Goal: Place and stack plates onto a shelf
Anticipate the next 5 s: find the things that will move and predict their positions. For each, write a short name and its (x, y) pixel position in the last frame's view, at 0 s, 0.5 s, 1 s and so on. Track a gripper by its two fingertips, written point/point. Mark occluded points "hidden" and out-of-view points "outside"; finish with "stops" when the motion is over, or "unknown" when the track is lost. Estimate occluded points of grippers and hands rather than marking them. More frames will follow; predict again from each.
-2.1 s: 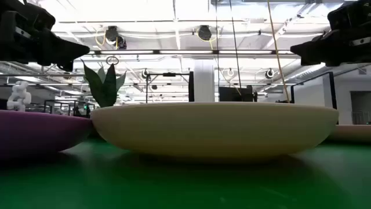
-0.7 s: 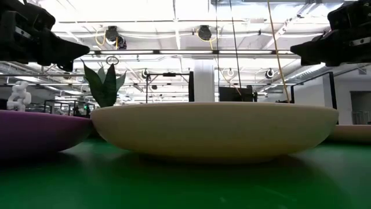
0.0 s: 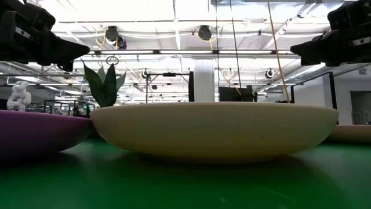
robot's left gripper: (88, 49)/(88, 49) (88, 49)/(88, 49) (88, 49)/(88, 49) (88, 49)/(88, 49) (88, 48)/(88, 48) (88, 49)/(88, 49) (88, 49)/(88, 49) (87, 33)/(87, 33) (96, 4)/(96, 4) (119, 21)/(119, 21) (123, 17)/(123, 17)
robot's right gripper: (295, 56)/(295, 56) (295, 56)/(295, 56) (295, 56)/(295, 56) (294, 46)/(294, 46) (288, 1)/(288, 1) outside (244, 20)/(244, 20) (248, 44)/(248, 44) (257, 58)/(257, 58) (275, 72)/(275, 73) (287, 95)/(279, 99)

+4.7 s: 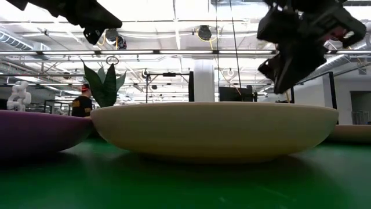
pink plate: hidden hidden hidden hidden hidden (245, 106) (245, 97) (251, 86) (264, 91) (280, 99) (297, 108)
robot's left gripper: (122, 23)/(122, 23) (123, 17)/(123, 17) (123, 17)/(123, 17) (123, 18)/(123, 18) (122, 19)/(122, 19) (122, 19)/(122, 19) (118, 26)/(118, 26) (115, 22)/(115, 22) (117, 24)/(117, 24) (125, 29)/(125, 29) (125, 31)/(125, 31)
robot's right gripper: (281, 90)/(278, 92) (294, 94)/(284, 98) (309, 103)/(296, 105) (317, 126)/(304, 125) (309, 130)/(308, 130) (289, 113)/(289, 113) (278, 92)/(278, 92) (275, 84)/(275, 84) (269, 90)/(269, 90) (276, 102)/(276, 101) (288, 110)/(288, 110)

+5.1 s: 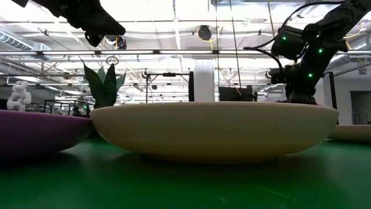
pale green plate: hidden hidden hidden hidden hidden hidden (175, 88) (203, 41) (223, 26) (230, 41) (233, 68)
robot's left gripper: (125, 31)/(125, 31) (126, 31)/(126, 31) (134, 31)/(134, 28) (138, 56)/(135, 53) (124, 105)/(113, 111) (120, 130)/(111, 139) (139, 112)/(139, 112) (192, 42)/(192, 42) (218, 19)/(218, 19) (233, 54)/(233, 55) (236, 86)/(237, 87)
robot's right gripper: (288, 111)/(288, 111) (286, 111)/(286, 109) (272, 91)/(273, 88) (267, 73)/(265, 72) (269, 63)/(266, 64) (268, 62)/(265, 63) (264, 57)/(262, 58) (277, 64)/(276, 66) (286, 59)/(286, 59) (294, 53)/(294, 53) (304, 39)/(304, 39)

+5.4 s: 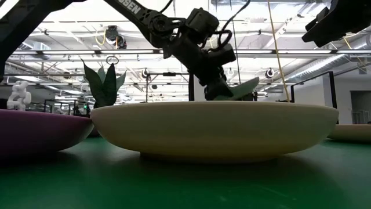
pale green plate: (235, 92) (232, 99) hidden hidden hidden hidden hidden hidden hidden hidden hidden
tan plate: (361, 134) (361, 134) (361, 134) (361, 134) (361, 134) (360, 133) (357, 133) (354, 133) (338, 120) (315, 98) (273, 65)
robot's left gripper: (233, 94)/(233, 95) (228, 101)/(228, 103) (225, 100)/(227, 104) (233, 77)/(237, 82) (210, 41)/(213, 39) (179, 53)/(178, 50) (165, 48)/(162, 43) (161, 46)/(157, 40) (162, 46)/(157, 41) (161, 46)/(157, 40) (156, 42)/(151, 34)
robot's right gripper: (305, 37)/(305, 37) (305, 37)/(305, 37) (307, 36)/(307, 36) (319, 54)/(319, 54) (369, 96)/(359, 99) outside/(370, 122) (368, 119)/(360, 118) outside/(363, 127) (366, 133)/(365, 133) (334, 89)/(334, 89) (289, 58)/(289, 58)

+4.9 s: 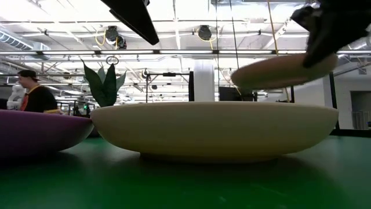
tan plate: (284, 71) (253, 59) (242, 71) (236, 87) (233, 95) hidden hidden hidden hidden hidden (230, 109)
purple plate: (15, 135) (15, 135) (15, 135) (15, 135) (15, 135) (15, 135) (15, 135) (15, 135) (15, 135) (26, 136) (31, 136)
cream plate: (214, 132) (214, 132) (214, 132) (214, 132) (214, 132) (214, 132) (214, 132) (214, 132) (214, 132) (226, 132) (231, 132)
robot's left gripper: (157, 43)/(152, 35) (151, 37)/(146, 26) (146, 30)/(140, 19) (151, 25)/(145, 12) (164, 21)/(160, 8) (166, 21)/(161, 8) (150, 8)/outside (80, 12)/outside outside outside outside
robot's right gripper: (304, 64)/(304, 64) (260, 57)/(260, 57) (239, 64)/(239, 63) (236, 85)/(236, 85) (240, 96)/(240, 96) (236, 94)/(236, 92) (246, 72)/(245, 71) (273, 64)/(268, 65) (281, 61)/(274, 63) (279, 59)/(272, 61) (279, 58)/(272, 60)

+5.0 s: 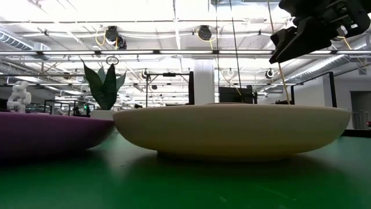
purple plate: (31, 136) (37, 100) (43, 65) (108, 37) (145, 43) (171, 47) (200, 52) (230, 57) (258, 71) (275, 90) (286, 100)
robot's left gripper: outside outside outside (43, 13)/(40, 13) (89, 29)/(87, 28) (116, 35)/(112, 35) (154, 16)/(140, 21) outside (154, 15)/(159, 10) (158, 27)/(160, 22) (162, 24)/(164, 20)
robot's right gripper: (279, 58)/(272, 60) (278, 56)/(271, 59) (275, 29)/(263, 32) (239, 37)/(226, 33) (224, 63)/(212, 54) (226, 71)/(224, 71) (238, 58)/(238, 58) (262, 59)/(262, 59) (272, 67)/(272, 67) (282, 90)/(282, 90) (293, 98)/(293, 97)

